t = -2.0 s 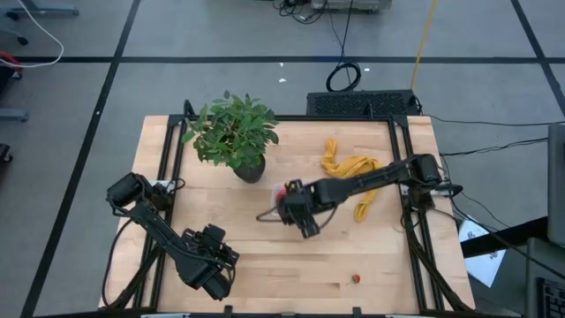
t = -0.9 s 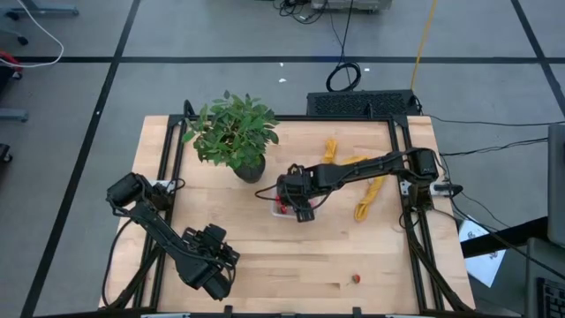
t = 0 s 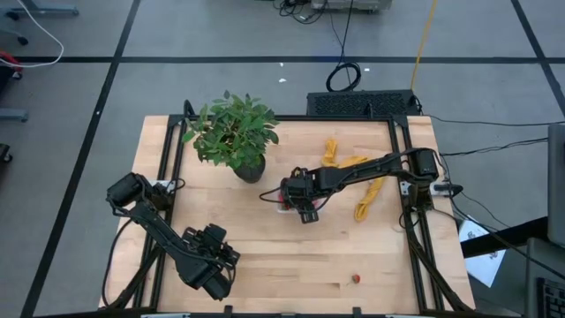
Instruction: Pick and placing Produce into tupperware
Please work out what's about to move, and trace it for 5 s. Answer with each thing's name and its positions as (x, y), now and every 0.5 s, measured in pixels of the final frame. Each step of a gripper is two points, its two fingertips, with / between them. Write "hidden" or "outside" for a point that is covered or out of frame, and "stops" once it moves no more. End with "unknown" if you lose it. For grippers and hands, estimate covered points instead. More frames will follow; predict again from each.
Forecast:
robot's right gripper: (298, 206)/(295, 193) (297, 206)/(295, 193) (295, 206)/(293, 193) (297, 209)/(293, 196) (295, 209)/(290, 195) (309, 208)/(308, 192) (334, 237)/(334, 220) (347, 260)/(346, 244) (357, 280)/(353, 264) (361, 285)/(356, 269) (358, 287)/(353, 270)

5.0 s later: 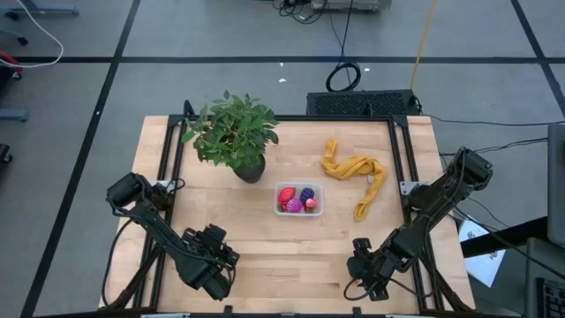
robot's right gripper: (358, 287)/(353, 270) (357, 287)/(353, 271) (357, 285)/(353, 270) (356, 285)/(353, 270) (356, 282)/(354, 267) (355, 278)/(354, 267) (354, 274)/(353, 269) (355, 276)/(354, 270) (357, 276)/(356, 266) (357, 272)/(356, 266) (350, 267)/(349, 261)

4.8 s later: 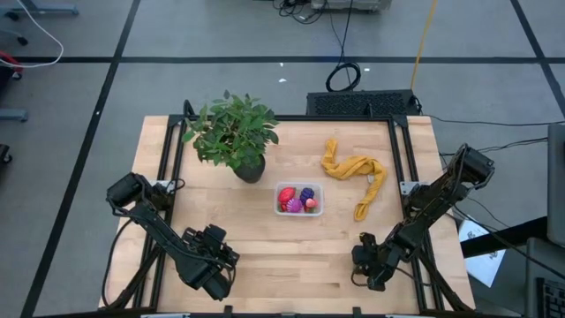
small red strawberry: hidden (341, 259) (315, 220) (306, 204) (305, 204) (306, 205) stops
robot's right gripper: (355, 270)/(354, 264) (341, 263)/(339, 257) (314, 229)/(313, 223) (306, 205)/(306, 199) stops

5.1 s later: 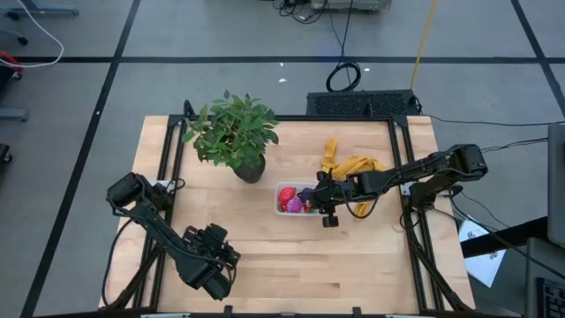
robot's left gripper: (213, 234)/(226, 242) (214, 233)/(228, 241) (215, 228)/(228, 237) (215, 230)/(226, 245) (203, 219)/(210, 236) (205, 193)/(211, 205) (204, 176)/(211, 186) (211, 173)/(220, 182) (221, 163)/(228, 172) (221, 180)/(222, 194) (221, 181)/(222, 195)
robot's right gripper: (310, 206)/(310, 200) (311, 208)/(310, 199) (308, 208)/(307, 196) (321, 213)/(319, 200) (363, 220)/(357, 206) (361, 210)/(357, 196) (378, 198)/(374, 185) (373, 196)/(371, 183) (372, 197)/(370, 185) (374, 208)/(369, 195) (367, 208)/(363, 196)

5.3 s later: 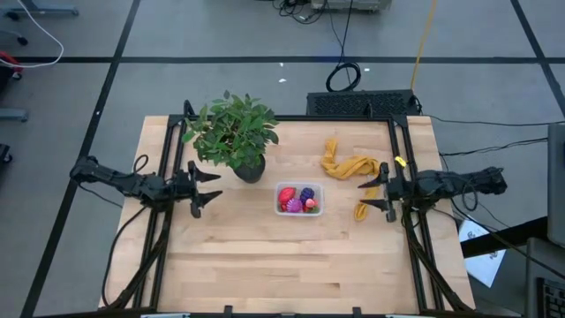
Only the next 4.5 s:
robot's left gripper: (221, 179)/(223, 193) (223, 176)/(225, 190) (223, 173)/(225, 188) (224, 173)/(226, 187) (224, 170)/(227, 183) stops

